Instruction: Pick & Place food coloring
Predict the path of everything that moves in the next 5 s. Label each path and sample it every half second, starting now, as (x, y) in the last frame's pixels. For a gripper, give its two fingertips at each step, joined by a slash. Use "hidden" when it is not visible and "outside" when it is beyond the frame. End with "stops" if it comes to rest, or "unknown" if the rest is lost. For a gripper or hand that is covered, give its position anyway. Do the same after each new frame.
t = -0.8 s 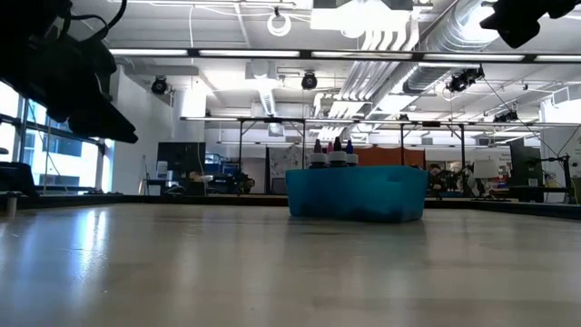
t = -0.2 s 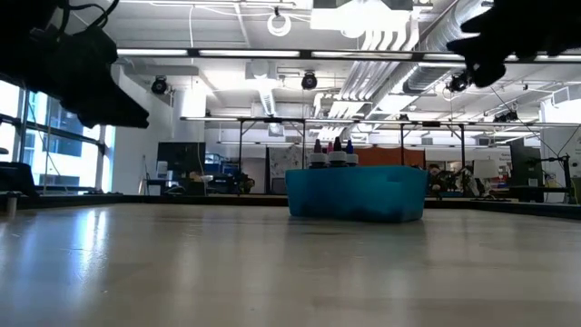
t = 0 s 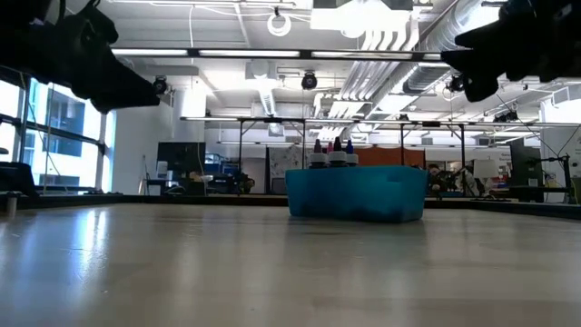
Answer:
robot's left gripper: (159, 104)/(157, 94) (160, 100)/(154, 90) (162, 86)/(154, 76) (163, 89)/(155, 81) stops
robot's right gripper: (454, 42)/(442, 55) (455, 61)/(443, 71) stops

